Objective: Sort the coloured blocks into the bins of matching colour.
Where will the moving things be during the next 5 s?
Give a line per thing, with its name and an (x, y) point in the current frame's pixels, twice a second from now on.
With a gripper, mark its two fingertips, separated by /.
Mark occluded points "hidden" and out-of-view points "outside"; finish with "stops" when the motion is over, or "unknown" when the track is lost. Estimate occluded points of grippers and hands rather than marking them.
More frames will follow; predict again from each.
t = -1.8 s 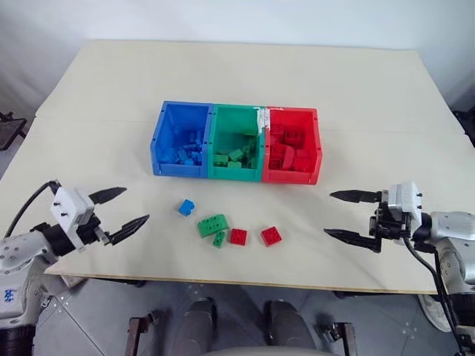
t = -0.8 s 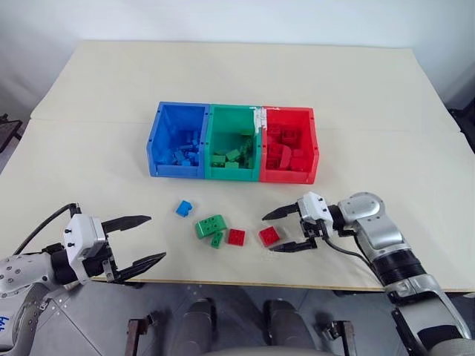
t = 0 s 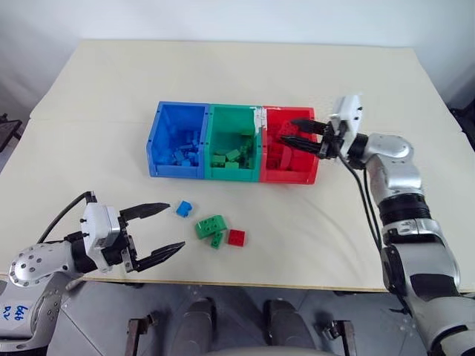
red square block: (287, 131) (277, 143) (276, 142) (277, 142) (280, 143) (276, 142) (273, 142) (275, 142) (274, 142) (279, 143) (281, 143)
red square block: (236, 237) (237, 237) (237, 237) (238, 237) (246, 228) (269, 183) (291, 137) (291, 136) (290, 136) (295, 137) (298, 138)
left gripper: (170, 205)/(186, 243) (185, 203)/(199, 239) (192, 205)/(201, 242) (175, 218)/(184, 255) (164, 221)/(176, 258) (178, 202)/(192, 239) (188, 187)/(204, 223) (165, 194)/(181, 228) (167, 205)/(180, 240) (210, 223)/(221, 260) (215, 230)/(232, 260)
right gripper: (291, 122)/(281, 138) (315, 150)/(303, 183) (328, 197)/(322, 233) (267, 210)/(268, 246) (238, 216)/(238, 242) (269, 168)/(264, 184) (308, 126)/(298, 150) (327, 164)/(322, 199) (329, 193)/(328, 230) (321, 198)/(323, 237) (322, 200)/(323, 240)

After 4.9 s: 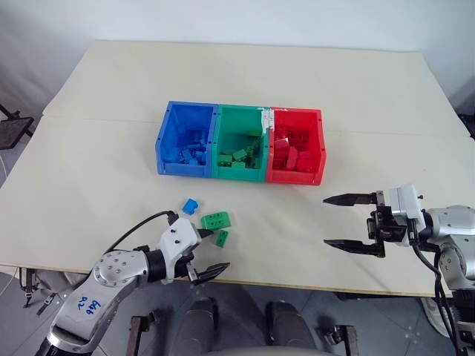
small green block: (222, 238) (220, 235) (216, 231) (213, 231) (212, 231) (214, 230) (218, 211) (227, 146) (234, 155) (234, 154) (238, 154)
large green block: (216, 221) (217, 217) (219, 215) (216, 215) (217, 214) stops
left gripper: (214, 232)/(230, 263) (213, 221)/(226, 245) (207, 211)/(212, 224) (197, 206)/(204, 229) (198, 216)/(209, 245) (208, 218)/(220, 243) (213, 209)/(220, 217) (220, 142)/(228, 152) (223, 137)/(232, 156) (170, 161)/(185, 192) (140, 195)/(156, 227)
right gripper: (323, 201)/(324, 241) (322, 198)/(322, 237) (322, 195)/(321, 235) (323, 196)/(319, 235) (315, 200)/(314, 241) (304, 204)/(307, 249) (301, 206)/(304, 251) (308, 189)/(304, 230) (331, 166)/(313, 198) (329, 170)/(316, 207) (322, 175)/(316, 214)

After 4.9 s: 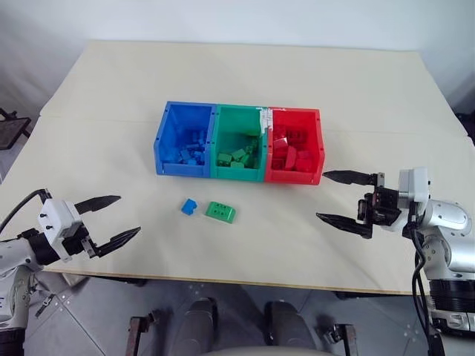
large green block: (220, 212) (217, 213) (222, 212) (232, 187) (240, 129) (226, 139) (233, 139) stops
small blue block: (189, 207) (186, 208) (191, 206) (196, 207) (193, 208) (189, 209) (195, 208) (196, 208) (197, 208) (190, 151) (189, 148)
left gripper: (121, 197)/(141, 228) (214, 190)/(215, 225) (221, 201)/(217, 228) (227, 179)/(231, 196) (225, 123)/(236, 143) (172, 152)/(188, 182) (115, 207)/(140, 231) (158, 202)/(178, 223) (197, 202)/(208, 215) (185, 145)/(200, 158) (185, 116)/(204, 135)
right gripper: (322, 174)/(315, 214) (324, 177)/(317, 216) (328, 194)/(322, 234) (330, 194)/(321, 232) (327, 188)/(317, 225) (313, 178)/(307, 218) (297, 184)/(298, 227) (311, 190)/(309, 231) (323, 193)/(317, 232) (320, 187)/(314, 226) (323, 184)/(315, 221)

